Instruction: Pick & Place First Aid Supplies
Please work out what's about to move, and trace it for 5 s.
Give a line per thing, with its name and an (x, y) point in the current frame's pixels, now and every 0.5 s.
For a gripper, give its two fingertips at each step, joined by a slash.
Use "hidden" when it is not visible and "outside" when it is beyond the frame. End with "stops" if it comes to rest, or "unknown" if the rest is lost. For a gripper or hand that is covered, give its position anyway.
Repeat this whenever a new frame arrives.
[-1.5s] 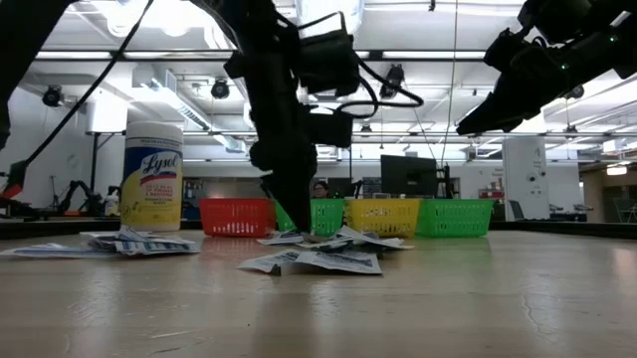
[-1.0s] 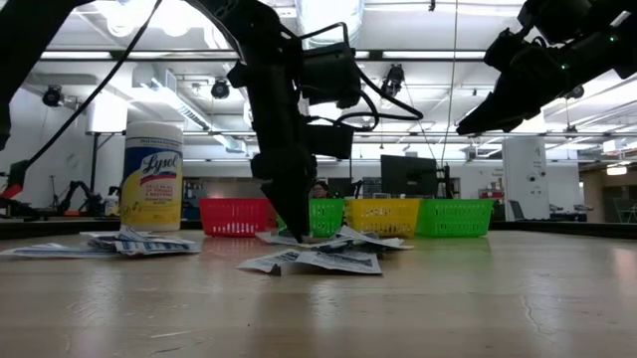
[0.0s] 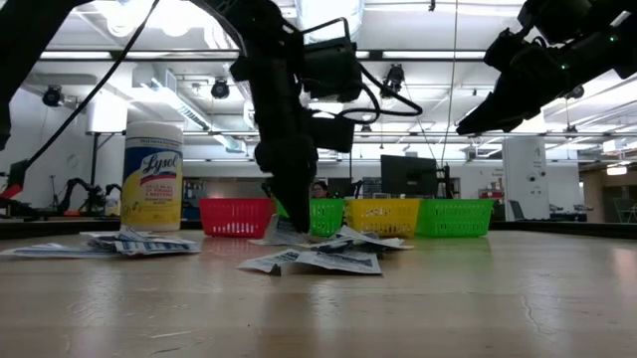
white first aid packet: (286, 228) (323, 187) (360, 145) (389, 126) (379, 186) (376, 205) (376, 214) stops
robot's left gripper: (304, 232)/(304, 232) (341, 126)/(341, 126) (384, 58)/(384, 58) (392, 115)/(392, 115) (386, 179)/(386, 179) (378, 203)/(378, 203) (378, 200)/(386, 200) (351, 167)/(365, 164) (292, 172)/(315, 173) (282, 211)/(310, 217) (270, 228)/(298, 237)

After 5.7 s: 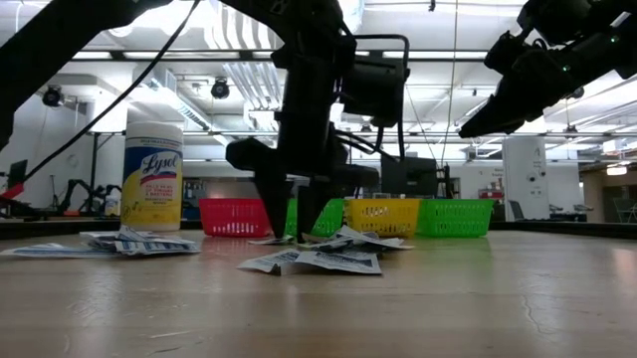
small white wipe packet: (272, 241) (278, 241) (305, 200) (339, 128) hidden (413, 28) (393, 74) (367, 131) (375, 175) (372, 201) (372, 208)
robot's left gripper: (272, 241)/(294, 249) (278, 254)/(287, 257) (291, 245)/(291, 245) (339, 127)/(339, 127) outside outside (374, 111)/(374, 111) (363, 126)/(363, 126) (379, 161)/(379, 161) (371, 203)/(371, 203) (373, 207)/(374, 207)

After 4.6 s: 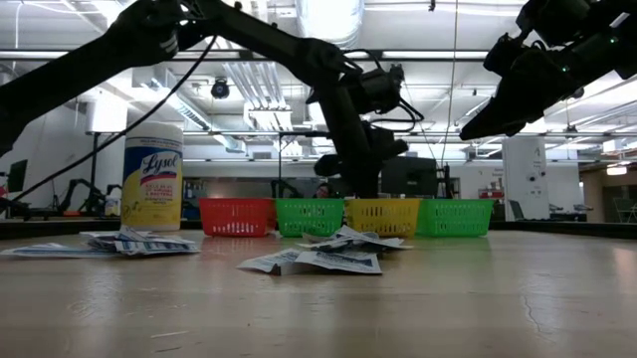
small white wipe packet: (370, 206) (372, 204) (373, 193) (373, 211) (372, 218) stops
small white wipe packet: (320, 240) (320, 240) (320, 240) (320, 240) (320, 240) (320, 240) (320, 240) (322, 241) (327, 242) (320, 242) (338, 144)
robot's left gripper: (372, 206)/(372, 206) (374, 205)/(377, 205) (358, 181)/(376, 176) (341, 146)/(358, 134) (310, 189)/(306, 200) (326, 209)/(322, 221) (318, 224)/(311, 236) (319, 240)/(312, 252) (323, 253)/(320, 257) (318, 253)/(318, 253) (317, 152)/(317, 152)

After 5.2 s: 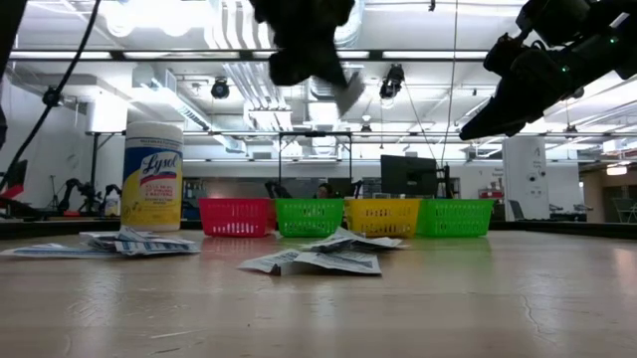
small white wipe packet: (348, 94) hidden hidden (375, 107) (381, 155) (377, 176) (374, 196) (371, 213) stops
robot's left gripper: (342, 91)/(342, 91) outside outside (378, 103)/(378, 103) (379, 160)/(379, 160) (371, 197)/(371, 197) (365, 212)/(366, 212) (358, 182)/(367, 183) (343, 121)/(356, 115) (296, 117)/(310, 104) (230, 108)/(237, 91)
robot's right gripper: (463, 134)/(461, 138) (463, 133)/(460, 138) (463, 133)/(460, 138) (463, 134)/(461, 138) (463, 134)/(461, 139) (463, 134)/(461, 139) (463, 134)/(461, 139) (463, 134)/(461, 139) (476, 119)/(468, 128) (491, 87)/(474, 101) (402, 113)/(393, 122)

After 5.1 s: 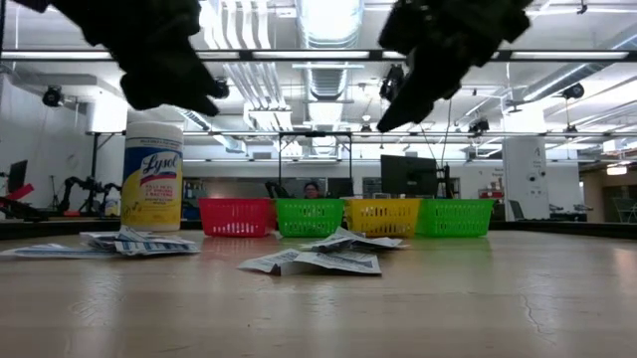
robot's left gripper: (218, 109)/(222, 92) (177, 104)/(174, 87) (169, 86)/(163, 71) (161, 88)/(154, 73) stops
robot's right gripper: (388, 120)/(381, 129) (349, 159)/(351, 168) (353, 184)/(363, 193) (366, 227)/(379, 233) (349, 218)/(362, 225) (344, 236)/(358, 242) (344, 212)/(357, 218) (358, 225)/(371, 232) (352, 228)/(367, 235) (344, 230)/(359, 237) (348, 232)/(359, 238)

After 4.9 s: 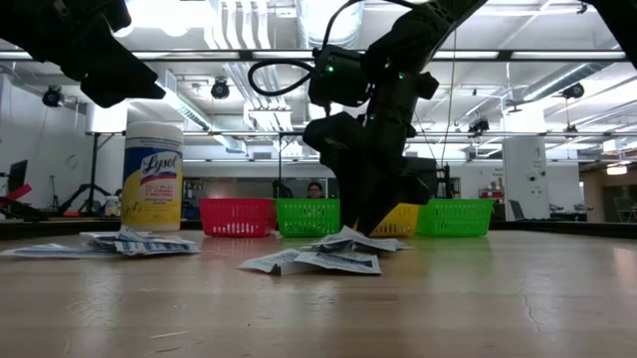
white packet with blue print: (331, 240) (329, 238) (326, 237) (328, 234) (334, 215) (339, 162) (361, 123) (377, 139) (379, 157) (381, 174) (382, 185)
robot's right gripper: (346, 231)/(359, 238) (348, 233)/(354, 236) (346, 234)/(346, 234) (346, 233)/(346, 233) (343, 199)/(343, 199) (345, 139)/(345, 139) (373, 108)/(373, 108) (387, 123)/(387, 123) (390, 124)/(390, 124) (390, 153)/(390, 153) (386, 171)/(386, 171)

